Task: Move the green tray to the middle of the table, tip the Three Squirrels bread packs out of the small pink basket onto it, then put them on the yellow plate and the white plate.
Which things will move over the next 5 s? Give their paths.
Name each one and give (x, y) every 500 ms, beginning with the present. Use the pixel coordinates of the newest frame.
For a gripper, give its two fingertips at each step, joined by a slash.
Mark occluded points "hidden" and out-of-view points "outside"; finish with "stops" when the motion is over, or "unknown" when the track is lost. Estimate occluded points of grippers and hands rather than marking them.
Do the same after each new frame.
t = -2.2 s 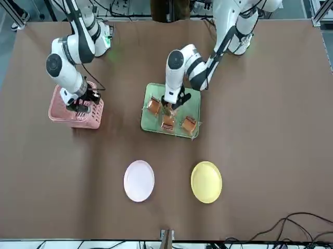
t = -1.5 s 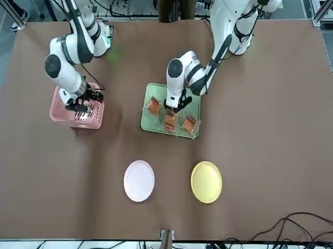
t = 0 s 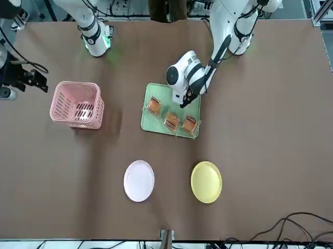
wrapped bread pack: (153, 106) (153, 106) (153, 106) (153, 106) hidden hidden (155, 103) (153, 100) (153, 95) hidden (153, 93)
right gripper: (184, 101)/(189, 97) (184, 101)/(191, 97) (182, 110)/(191, 105) (172, 118)/(182, 113) (159, 114)/(169, 110) (154, 111)/(164, 107) (152, 108)/(160, 104) (150, 103)/(157, 99) (149, 99)/(157, 95) (153, 103)/(163, 97) (173, 123)/(184, 120)

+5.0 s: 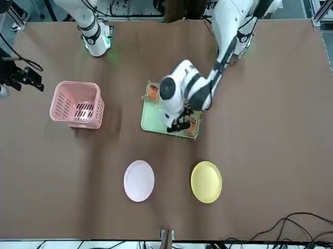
wrapped bread pack: hidden hidden hidden hidden (159, 119) (153, 119) (151, 121) (154, 119) stops
right gripper: (173, 123)/(184, 120) (170, 124)/(182, 123) (170, 124)/(178, 123) (166, 126)/(174, 125) (157, 119)/(165, 118) (151, 116)/(159, 115) (150, 119)/(159, 118) (154, 119)/(164, 118) (162, 116)/(174, 115) (196, 111)/(207, 108) (236, 102)/(240, 95)

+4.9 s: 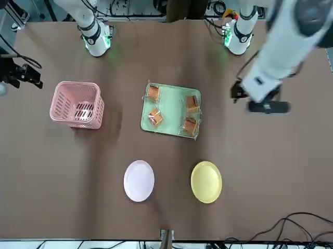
left gripper: (41, 89)/(43, 84) (41, 89)/(43, 84) (41, 89)/(43, 84) (41, 89)/(43, 84) (40, 88)/(42, 84) (62, 99)/(65, 93) (89, 112)/(93, 105) (114, 117)/(118, 110) (132, 115)/(136, 107) (146, 115)/(149, 107) (153, 116)/(157, 109)
right gripper: (234, 102)/(237, 95) (246, 105)/(249, 98) (257, 108)/(260, 101) (236, 117)/(239, 110) (197, 128)/(207, 128) (187, 131)/(199, 132) stops

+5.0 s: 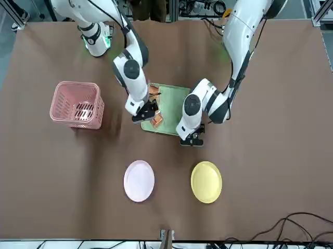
wrapped bread pack: (156, 119) (157, 119) (157, 118) (157, 118) (155, 123) (143, 143) (133, 167) (128, 187) (133, 188) (137, 187) (138, 185)
left gripper: (153, 116)/(157, 109) (157, 120)/(163, 113) (155, 121)/(165, 113) (155, 121)/(162, 114) (153, 125)/(160, 119) (142, 143)/(148, 137) (132, 167)/(138, 160) (128, 187)/(134, 181) (132, 187)/(138, 181) (134, 188)/(142, 178) (131, 180)/(144, 168)
right gripper: (186, 132)/(199, 133) (184, 130)/(197, 131) (184, 130)/(197, 131) (184, 130)/(197, 131) (183, 131)/(196, 132) (184, 132)/(197, 133) (185, 131)/(198, 132) (185, 130)/(198, 131) (184, 126)/(197, 128) (183, 124)/(197, 126) (183, 123)/(197, 125)

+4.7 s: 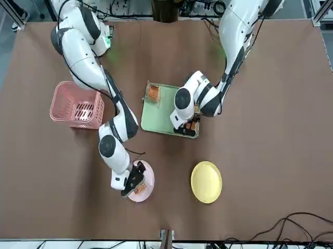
wrapped bread pack: (153, 93) (153, 93) (153, 93) (153, 93) (153, 93) (153, 93) (153, 93) (154, 93) (155, 93) (153, 108) (143, 138)
wrapped bread pack: (190, 126) (190, 126) (190, 126) (189, 126) (189, 127) (189, 127) (199, 130) (210, 134) hidden (214, 182) (212, 183)
left gripper: (134, 188)/(144, 176) (130, 175)/(143, 163) (138, 131)/(152, 127) (144, 108)/(158, 107) (147, 99)/(160, 98) (149, 93)/(162, 92) (150, 93)/(162, 92) (152, 92)/(160, 92) (152, 92)/(160, 91) (150, 107)/(158, 106) (141, 136)/(149, 135)
right gripper: (183, 123)/(197, 125) (184, 123)/(197, 126) (184, 125)/(196, 127) (184, 126)/(195, 128) (184, 127)/(194, 128) (185, 127)/(194, 129) (194, 130)/(203, 131) (209, 142)/(218, 143) (217, 161)/(226, 163) (211, 174)/(220, 175) (206, 179)/(215, 180)

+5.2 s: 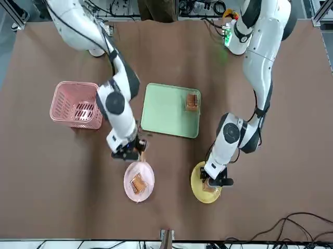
wrapped bread pack: (137, 154) (135, 179) (135, 183) stops
left gripper: (135, 151)/(143, 150) (133, 176)/(141, 176) (133, 178)/(141, 178) (133, 181)/(141, 181) (130, 181)/(144, 180) (132, 179)/(146, 178) (126, 177)/(141, 177) (110, 164)/(126, 165) (78, 136)/(95, 139) (49, 109)/(56, 107) (41, 99)/(44, 94)
right gripper: (205, 179)/(214, 181) (200, 177)/(215, 180) (193, 146)/(208, 148) (186, 115)/(201, 117) (182, 89)/(196, 88) (183, 90)/(198, 89) (184, 95)/(199, 95) (185, 100)/(199, 100) (184, 104)/(198, 105) (185, 104)/(197, 105) (188, 105)/(197, 106)

